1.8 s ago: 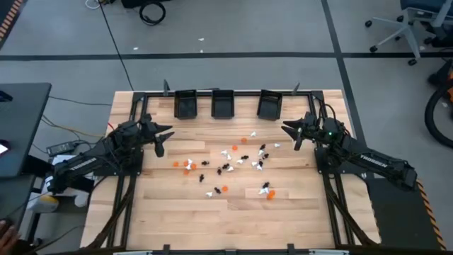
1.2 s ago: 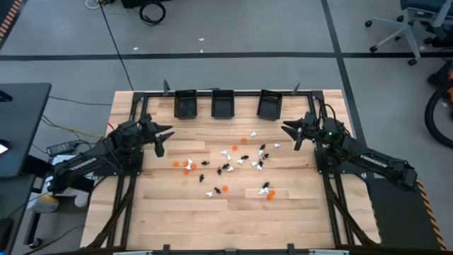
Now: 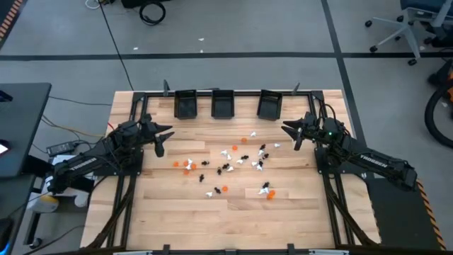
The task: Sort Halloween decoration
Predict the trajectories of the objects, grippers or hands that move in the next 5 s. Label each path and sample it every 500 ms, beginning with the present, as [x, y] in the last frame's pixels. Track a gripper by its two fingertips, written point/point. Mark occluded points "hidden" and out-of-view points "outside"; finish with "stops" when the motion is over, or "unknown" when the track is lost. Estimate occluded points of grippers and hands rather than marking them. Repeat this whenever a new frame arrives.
robot's left gripper: [172, 129]/[174, 133] [172, 122]/[174, 127] [171, 117]/[172, 121] [169, 115]/[171, 119] [174, 120]/[175, 125] [181, 124]/[183, 132] [187, 129]/[190, 139] stops
robot's right gripper: [281, 126]/[283, 122] [281, 126]/[283, 122] [289, 114]/[289, 111] [289, 116]/[289, 112] [270, 118]/[271, 114] [251, 131]/[252, 125] [256, 141]/[258, 132] [251, 134]/[254, 124] [248, 133]/[251, 123] [248, 134]/[250, 124] [253, 138]/[254, 129]

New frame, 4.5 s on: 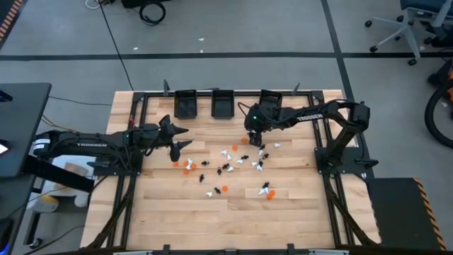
robot's right gripper: [248, 134]/[250, 124] [253, 138]/[254, 129] [253, 140]/[253, 135] [251, 141]/[251, 137] [255, 126]/[256, 122] [259, 121]/[260, 117] [258, 131]/[260, 127] [255, 134]/[261, 126] [254, 131]/[260, 124] [253, 134]/[256, 130] [252, 135]/[254, 133]

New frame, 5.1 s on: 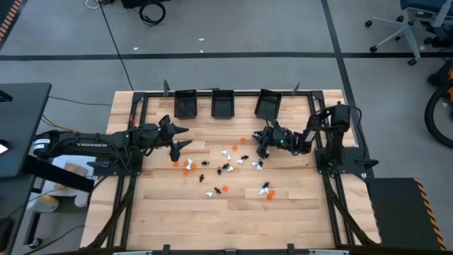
white ghost figurine: hidden hidden [256, 120] hidden hidden [260, 110] stops
robot's left gripper: [189, 131]/[192, 141] [189, 131]/[192, 141] [189, 131]/[192, 141] [189, 131]/[192, 141] [189, 131]/[192, 141] [189, 131]/[192, 141] [190, 129]/[193, 139] [190, 127]/[193, 138] [189, 122]/[193, 133] stops
robot's right gripper: [252, 135]/[254, 133] [253, 134]/[254, 131] [253, 126]/[255, 124] [255, 111]/[257, 109] [260, 108]/[262, 105] [256, 114]/[259, 110] [263, 135]/[266, 130] [267, 142]/[271, 134] [266, 142]/[270, 133] [265, 142]/[270, 134] [241, 153]/[247, 143]

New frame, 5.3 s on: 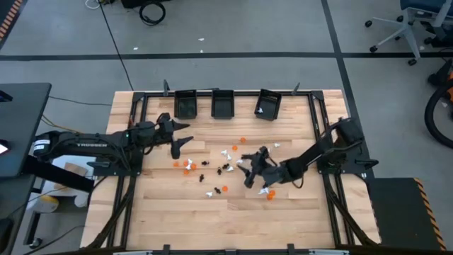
robot's right gripper: [237, 165]/[242, 156] [234, 167]/[239, 158] [238, 169]/[239, 165] [237, 169]/[238, 166] [241, 158]/[242, 156] [253, 132]/[255, 129] [259, 112]/[261, 111] [262, 108]/[264, 107] [263, 111]/[266, 109] [253, 118]/[256, 114] [247, 145]/[251, 139]

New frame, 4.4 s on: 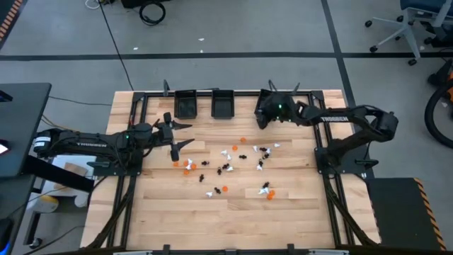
white ghost figurine: [256, 148] hidden hidden hidden hidden hidden hidden hidden hidden [270, 101] [270, 101]
robot's right gripper: [256, 113]/[259, 110] [247, 142]/[251, 136] [252, 146]/[259, 140] [250, 151]/[254, 147] [251, 154]/[253, 152] [250, 151]/[251, 149] [253, 127]/[255, 125] [261, 108]/[264, 107] [263, 105]/[266, 102] [260, 126]/[264, 123] [268, 140]/[276, 134]

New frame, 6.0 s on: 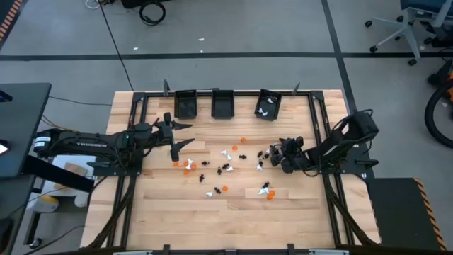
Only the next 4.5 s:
white ghost figurine: [277, 145] [274, 145] [271, 146] [269, 146] [263, 144] [258, 131] [258, 117] hidden hidden [271, 113]
robot's right gripper: [271, 145]/[279, 139] [272, 149]/[278, 144] [272, 149]/[274, 148] [270, 150]/[271, 149] [263, 148]/[264, 147] [255, 134]/[256, 132] [264, 112]/[266, 111] [266, 111]/[269, 109] [258, 129]/[261, 125] [261, 154]/[264, 148]

